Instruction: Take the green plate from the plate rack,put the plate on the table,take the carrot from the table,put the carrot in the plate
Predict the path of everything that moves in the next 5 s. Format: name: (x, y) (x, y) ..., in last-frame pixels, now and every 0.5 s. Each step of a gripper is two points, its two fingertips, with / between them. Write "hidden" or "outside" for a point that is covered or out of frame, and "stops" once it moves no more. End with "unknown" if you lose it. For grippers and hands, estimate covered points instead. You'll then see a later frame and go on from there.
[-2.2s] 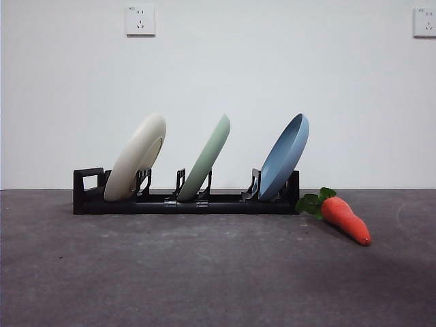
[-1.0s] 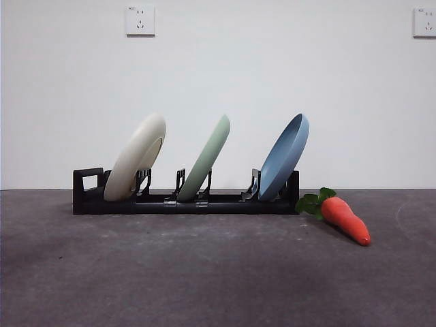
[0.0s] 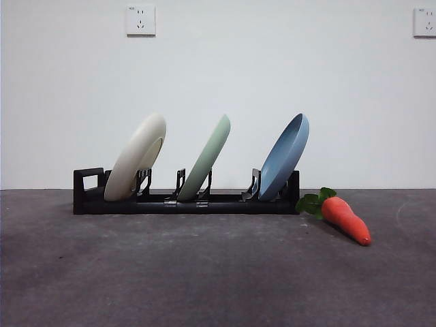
green plate: (204, 158) (204, 158) (204, 158) (204, 158) (203, 159) (203, 134) (203, 95) (203, 51) (192, 157) (198, 227) (204, 236)
left gripper: outside outside (188, 63)/(229, 47) (206, 126)/(244, 124) (216, 132)/(231, 133) (217, 110)/(228, 112) (217, 89)/(228, 91) outside (217, 141)/(223, 150) (217, 230)/(224, 247) (245, 183)/(259, 197)
right gripper: outside outside outside outside outside outside outside outside outside (426, 12)/(435, 37) (396, 32)/(435, 58)

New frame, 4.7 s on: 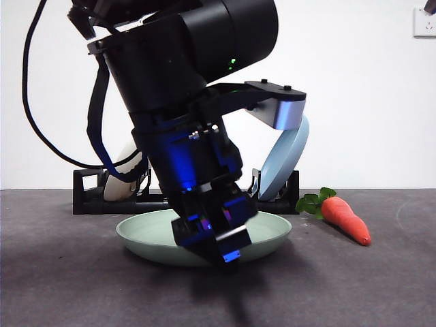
orange carrot with green leaves: (337, 215) (337, 215) (338, 215) (341, 215) (311, 157) (224, 203) (204, 220) stops
left gripper: (219, 244)/(228, 266) (253, 162)/(269, 174) outside outside outside outside outside (174, 5)/(199, 0) (150, 24)/(176, 5) (154, 20)/(166, 10) (162, 14)/(170, 8)
right gripper: (426, 12)/(435, 37) (373, 63)/(424, 87) (320, 178)/(371, 187) (330, 218)/(359, 210) (300, 166)/(325, 157) (216, 212)/(243, 204) (191, 224)/(237, 222) (267, 93)/(331, 123) outside outside outside

